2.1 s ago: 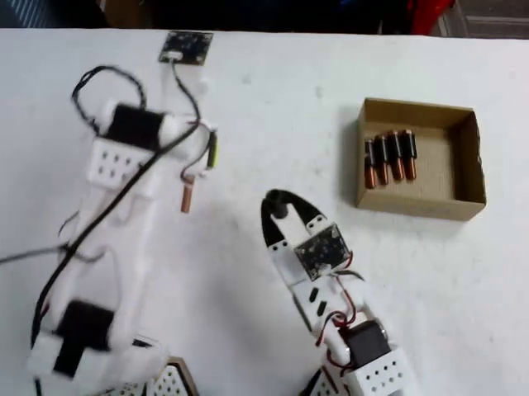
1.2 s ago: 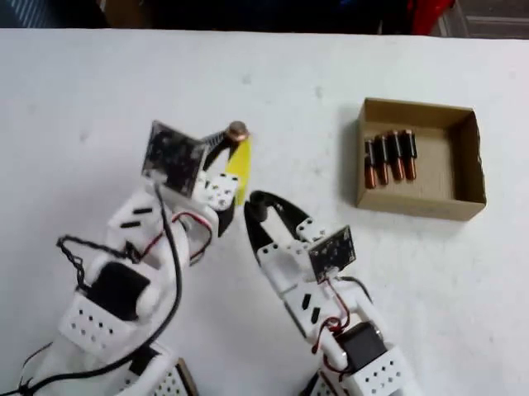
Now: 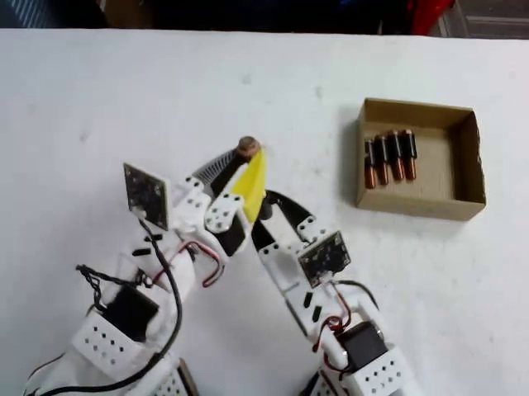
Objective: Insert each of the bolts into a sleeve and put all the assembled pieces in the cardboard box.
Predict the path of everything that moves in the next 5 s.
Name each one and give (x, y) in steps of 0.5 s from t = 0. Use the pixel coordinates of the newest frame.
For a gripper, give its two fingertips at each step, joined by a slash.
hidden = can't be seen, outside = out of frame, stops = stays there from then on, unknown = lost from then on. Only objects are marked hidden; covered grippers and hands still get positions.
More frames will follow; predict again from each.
copper-coloured bolt: (247, 160) (247, 161) (248, 163) (252, 172) (257, 182) (261, 189) (266, 197) (272, 201) (274, 202) (276, 203) (278, 207)
black sleeve: (264, 206) (264, 206) (264, 206) (265, 206) (270, 205) (275, 204) (275, 204) (275, 203) (275, 203) stops
left gripper: (241, 148)/(262, 149) (241, 149)/(262, 150) (241, 151)/(263, 153) (244, 160)/(265, 162) (248, 171)/(269, 173) (253, 177)/(274, 180) (256, 184)/(281, 189) (250, 184)/(290, 197) (213, 178)/(241, 186) (176, 171)/(191, 175) (153, 180)/(160, 182)
right gripper: (252, 200)/(269, 191) (252, 200)/(269, 191) (252, 200)/(269, 191) (254, 199)/(270, 191) (258, 198)/(275, 190) (263, 197)/(280, 189) stops

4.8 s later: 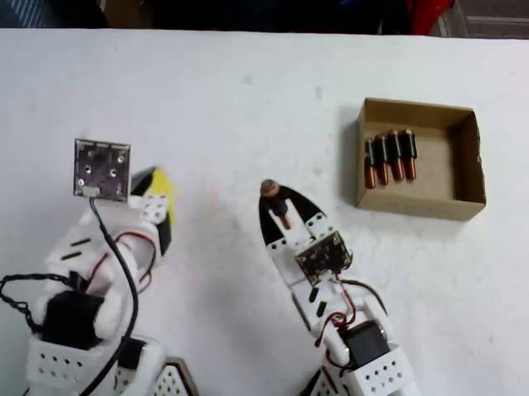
copper-coloured bolt: (278, 204) (278, 212) (279, 219) (280, 225) (282, 229) (298, 225) (336, 215) (372, 181) (416, 158) (438, 160) (432, 160)
black sleeve: (277, 204) (277, 211) (278, 218) (279, 223) (280, 226) (296, 222) (335, 210) (370, 173) hidden hidden hidden
left gripper: (154, 167)/(161, 169) (152, 200)/(159, 202) (146, 218)/(153, 220) (136, 227)/(144, 228) (134, 236)/(142, 238) (141, 248)/(148, 250) (145, 258)/(152, 260) (139, 261)/(146, 262) stops
right gripper: (262, 196)/(280, 186) (263, 204)/(281, 195) (265, 211)/(282, 202) (267, 217)/(283, 208) (268, 221)/(285, 212) (285, 217)/(301, 208) (323, 203)/(341, 196) (360, 165)/(378, 162) (408, 147)/(426, 147) (430, 151)/(447, 152) (423, 152)/(440, 151)

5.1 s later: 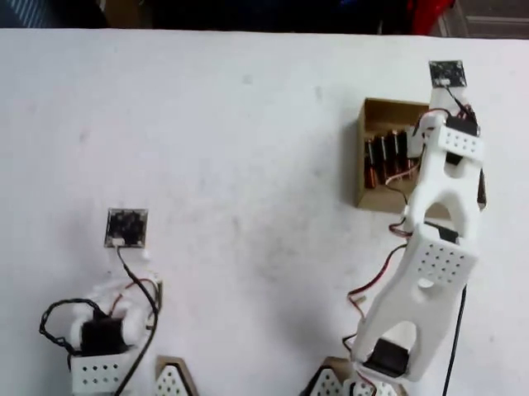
right gripper: (422, 152)/(439, 151) (414, 149)/(433, 147) (402, 134)/(423, 132) (384, 141)/(404, 139) (365, 174)/(383, 172) (349, 203)/(365, 200) (345, 213)/(357, 212) (339, 231)/(348, 229) (333, 252)/(341, 249) (339, 263)/(347, 260) (343, 269)/(351, 266)

